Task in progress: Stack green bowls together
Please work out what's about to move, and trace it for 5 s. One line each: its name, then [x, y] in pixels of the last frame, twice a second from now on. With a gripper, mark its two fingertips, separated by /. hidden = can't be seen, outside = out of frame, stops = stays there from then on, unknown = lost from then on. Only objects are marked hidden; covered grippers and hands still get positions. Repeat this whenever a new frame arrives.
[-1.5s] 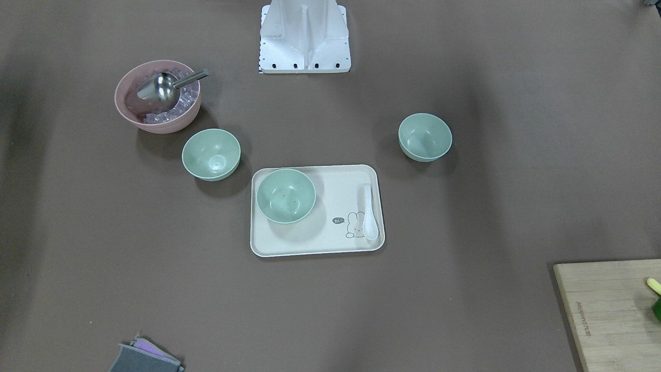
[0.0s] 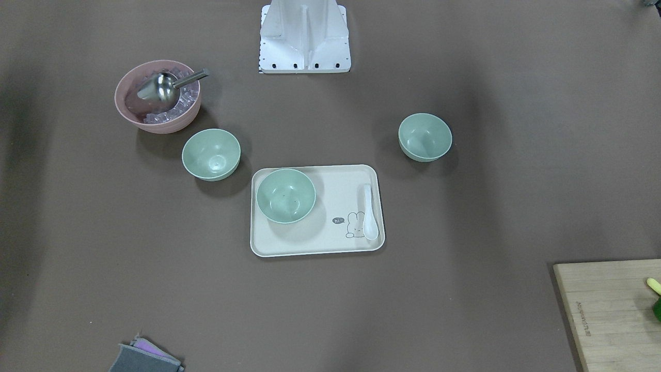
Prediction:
robot's left gripper: outside outside outside outside outside outside [637, 151]/[602, 143] [540, 167]/[508, 160] [486, 164]/[453, 159] [456, 151]/[424, 146] [458, 148]/[429, 143]

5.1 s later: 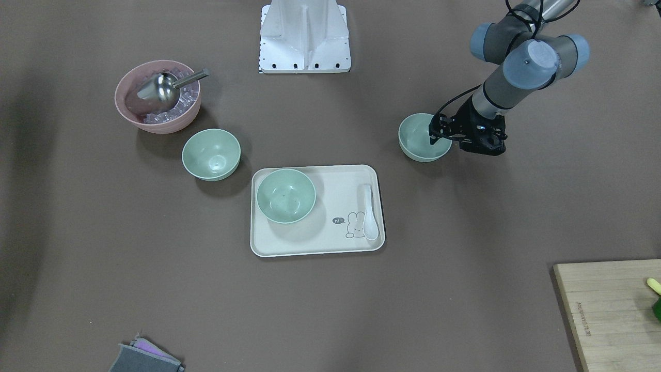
green bowl: [424, 137] [424, 134] [424, 132] [421, 136] [418, 141] [417, 144] [418, 144] [417, 144] [416, 145] [414, 146] [366, 159]
green bowl: [212, 155] [212, 155] [212, 155] [212, 155] [212, 155] [212, 155] [212, 155] [207, 161] [203, 167] [199, 173] [174, 198]
robot's left gripper: [457, 148]/[429, 143] [442, 145]/[434, 144] [445, 138]/[444, 138] [444, 143]/[442, 143] [437, 148]/[436, 148] [438, 151]/[437, 150] [440, 151]/[439, 150] [442, 152]/[441, 151] [443, 152]/[442, 152] [438, 153]/[437, 153] [400, 165]/[399, 165]
robot's right gripper: outside outside outside [26, 201]/outside [115, 208]/[79, 238] [186, 184]/[158, 215] [209, 169]/[185, 198] [215, 164]/[192, 191] [209, 174]/[204, 180] [185, 195]/[183, 196] [149, 223]/[147, 225]

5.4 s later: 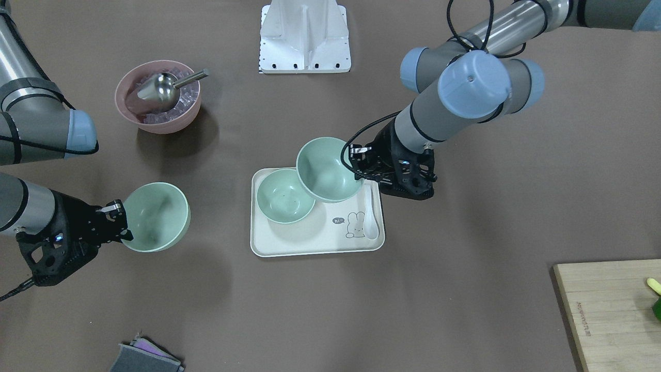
green bowl: [329, 169] [298, 184] [291, 183] [285, 180] [284, 184] [287, 193] stops
green bowl: [155, 217] [150, 225] [151, 225] [151, 225] [153, 225] [169, 220] [216, 206] [250, 195] [268, 188] [283, 184] [286, 187]
robot's left gripper: [358, 178]/[356, 178] [325, 195]/[323, 194] [308, 187]/[306, 187] [305, 188]/[303, 188] [312, 193]/[304, 191] [339, 203]/[303, 198] [378, 214]/[342, 210] [403, 213]/[368, 210] stops
robot's right gripper: [131, 237]/[130, 238] [124, 244]/[122, 245] [124, 244]/[122, 246] [124, 244]/[122, 245] [125, 244]/[123, 245] [138, 239]/[136, 241] [189, 220]/[187, 221] [235, 205]/[234, 206] [257, 194]/[256, 195] [263, 197]/[262, 198] [266, 200]/[264, 201]

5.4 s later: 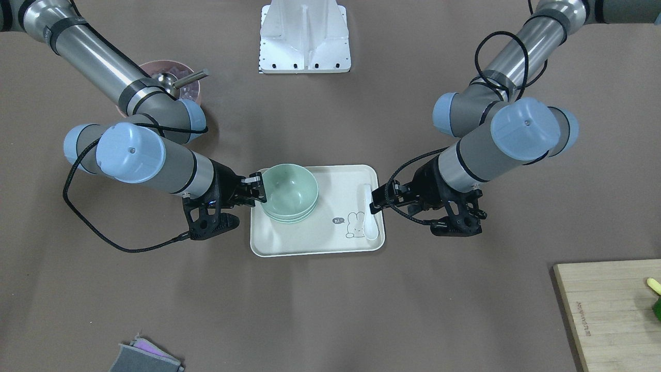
robot's left gripper: [406, 214]/[371, 212] [406, 214]/[371, 212] [426, 222]/[392, 222] [572, 260]/[532, 257] outside outside outside outside outside stops
robot's right gripper: [269, 200]/[259, 204] [271, 198]/[236, 212] [228, 202]/[193, 212] [112, 243]/[70, 253] outside outside outside outside outside stops

